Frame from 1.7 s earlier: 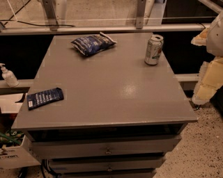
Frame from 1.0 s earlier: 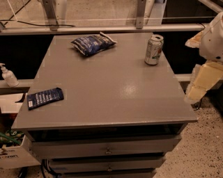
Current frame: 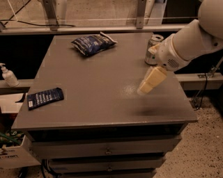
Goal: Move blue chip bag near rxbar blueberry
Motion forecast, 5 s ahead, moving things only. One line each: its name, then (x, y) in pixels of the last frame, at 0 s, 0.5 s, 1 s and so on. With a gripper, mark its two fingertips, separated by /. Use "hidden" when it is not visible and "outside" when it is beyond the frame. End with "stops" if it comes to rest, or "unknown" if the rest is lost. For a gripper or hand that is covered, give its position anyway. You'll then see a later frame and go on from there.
white gripper with yellow fingers: (139, 92)/(149, 50) (132, 89)/(143, 48) (124, 85)/(137, 47) (113, 81)/(129, 44) (99, 74)/(117, 39) (91, 66)/(109, 36) (86, 60)/(103, 34) (83, 55)/(100, 34) (81, 51)/(97, 34) (87, 46)/(96, 37) (90, 44)/(95, 38)

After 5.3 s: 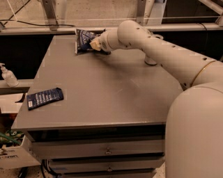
blue chip bag: (93, 42) (92, 43) (91, 46) (90, 49) (88, 50) (84, 55) (74, 65) (68, 71) (65, 74) (62, 75) (59, 76)
white gripper with yellow fingers: (91, 44)/(95, 39) (91, 41)/(94, 37) (90, 43)/(94, 39) (89, 46)/(92, 42) (87, 46)/(91, 43) (83, 50)/(86, 47) (73, 60)/(77, 56) (67, 67)/(71, 64) (61, 72)/(68, 66) (55, 75)/(67, 66) (49, 79)/(66, 67)

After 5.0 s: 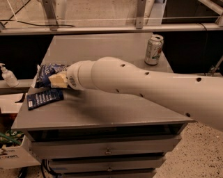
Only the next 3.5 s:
white gripper with yellow fingers: (49, 79)/(66, 67) (46, 82)/(72, 65) (44, 85)/(79, 64) (55, 89)/(89, 63) (62, 90)/(94, 63) (69, 84)/(98, 54) (76, 78)/(101, 46) (88, 74)/(112, 42)

